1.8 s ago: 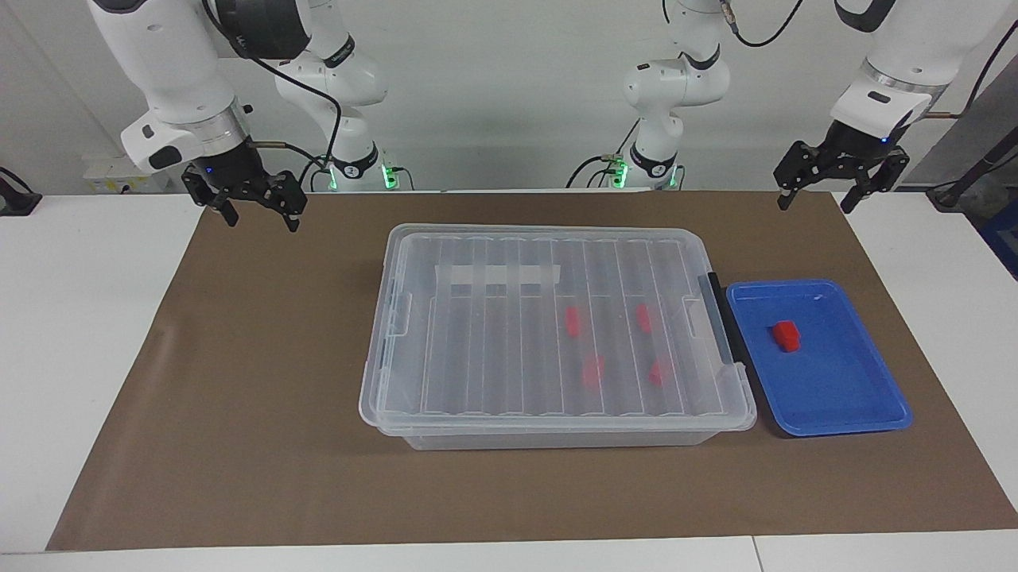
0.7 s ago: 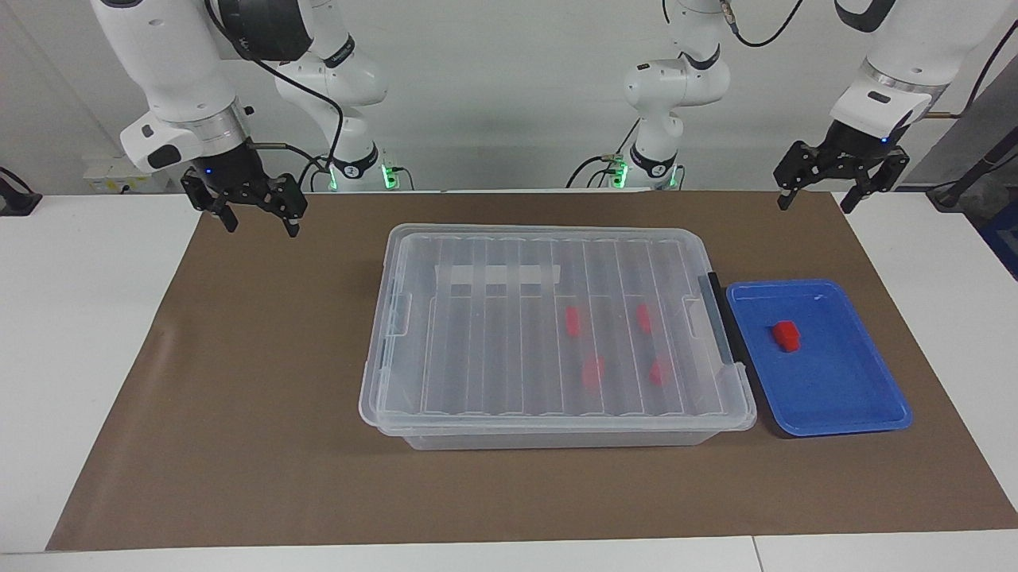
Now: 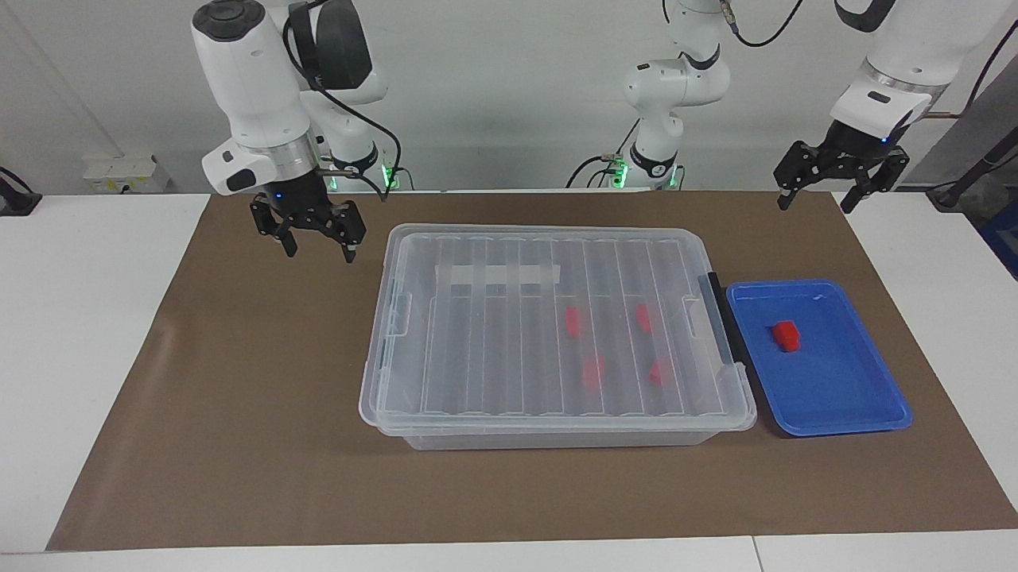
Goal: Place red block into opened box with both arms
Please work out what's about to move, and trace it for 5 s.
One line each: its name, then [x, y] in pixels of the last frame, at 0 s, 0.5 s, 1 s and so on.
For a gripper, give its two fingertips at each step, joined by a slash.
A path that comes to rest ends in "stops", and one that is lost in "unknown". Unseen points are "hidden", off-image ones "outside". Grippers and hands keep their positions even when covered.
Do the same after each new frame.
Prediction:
clear plastic lid: [552, 326] [552, 326] [552, 326] [552, 326] [548, 326] [532, 326] [498, 326] [455, 325] [406, 324] stops
robot's left gripper: [787, 206]/[846, 208] [787, 206]/[846, 208] [787, 206]/[846, 208] [787, 206]/[846, 208] [787, 206]/[846, 208] [787, 206]/[846, 208] [794, 206]/[852, 207] [810, 215]/[866, 213] [803, 238]/[856, 235] [816, 295]/[861, 287] [792, 321]/[833, 314]
robot's right gripper: [299, 255]/[353, 261] [324, 279]/[375, 285] [339, 296]/[389, 300] [347, 299]/[396, 303] [331, 302]/[381, 306] [310, 307]/[360, 309] [264, 314]/[317, 312] [221, 318]/[275, 310] [193, 317]/[248, 307] [197, 317]/[252, 307] [233, 289]/[288, 286]

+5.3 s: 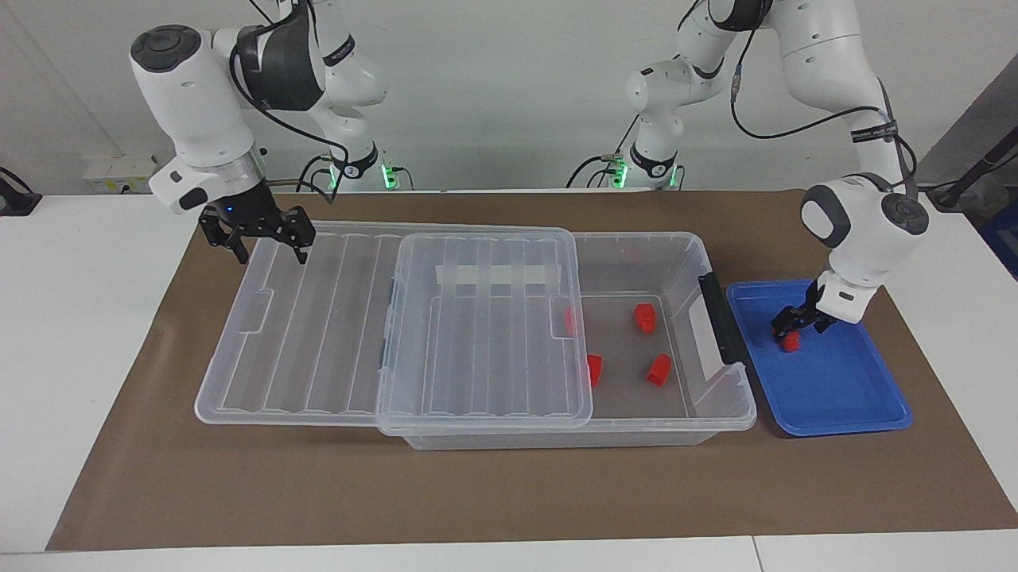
red block: [789, 338] [789, 338] [789, 338] [791, 332] [790, 309] [750, 281] [658, 280] [632, 293] [623, 317] [625, 334] [626, 337]
robot's left gripper: [782, 338]/[820, 329] [774, 340]/[810, 330] [770, 340]/[803, 332] [773, 340]/[786, 337] [792, 301]/[808, 298] [708, 278]/[721, 271] [628, 290]/[641, 283] [619, 297]/[631, 291] [611, 322]/[624, 317] [614, 341]/[628, 336] [615, 344]/[629, 339]
robot's right gripper: [247, 261]/[301, 261] [247, 231]/[305, 231] [238, 229]/[296, 230] [234, 229]/[292, 231] [235, 229]/[293, 232] [235, 229]/[293, 232] [235, 229]/[293, 232] [231, 232]/[286, 234] [227, 243]/[272, 246] [223, 273]/[224, 273] [192, 304]/[193, 304]

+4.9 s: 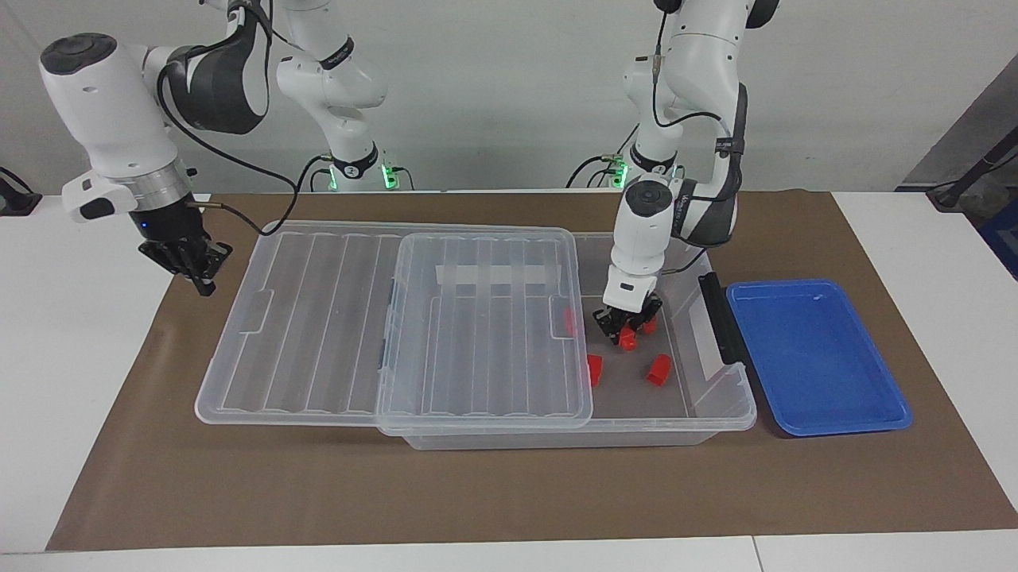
clear plastic lid: [404, 324] [404, 324] [404, 324] [404, 324] [407, 324] [420, 324] [442, 324] [467, 324] [497, 324] [539, 325] [550, 326]
robot's left gripper: [616, 344]/[629, 339] [611, 346]/[631, 339] [606, 347]/[636, 337] [615, 341]/[645, 328] [638, 308]/[670, 293] [720, 262]/[768, 247] [790, 212]/[843, 204] [783, 211]/[836, 204] [784, 211]/[838, 204] [792, 211]/[845, 203] [796, 222]/[848, 213]
robot's right gripper: [196, 300]/[196, 300] [197, 320]/[197, 320] [204, 321]/[204, 321] [205, 321]/[205, 322] [206, 322]/[207, 322] [230, 324]/[230, 324] [264, 325]/[265, 325] [296, 315]/[297, 315] [340, 301]/[340, 301] [369, 294]/[370, 294] [371, 294]/[372, 294]

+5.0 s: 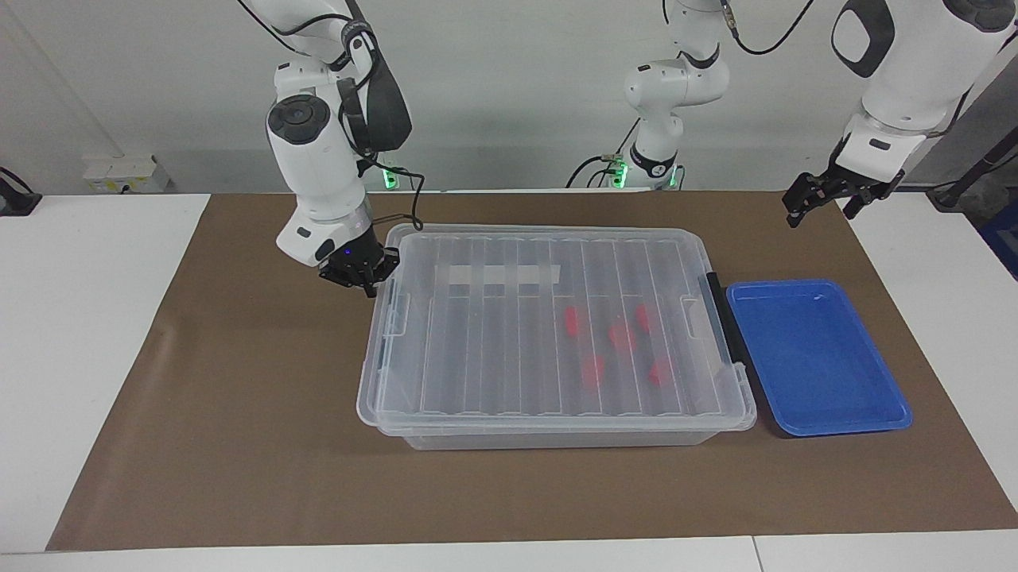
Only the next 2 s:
robot's right gripper: [371, 294]/[372, 294] [322, 287]/[334, 286] [251, 264]/[306, 265] [230, 232]/[289, 235] [233, 222]/[291, 225]

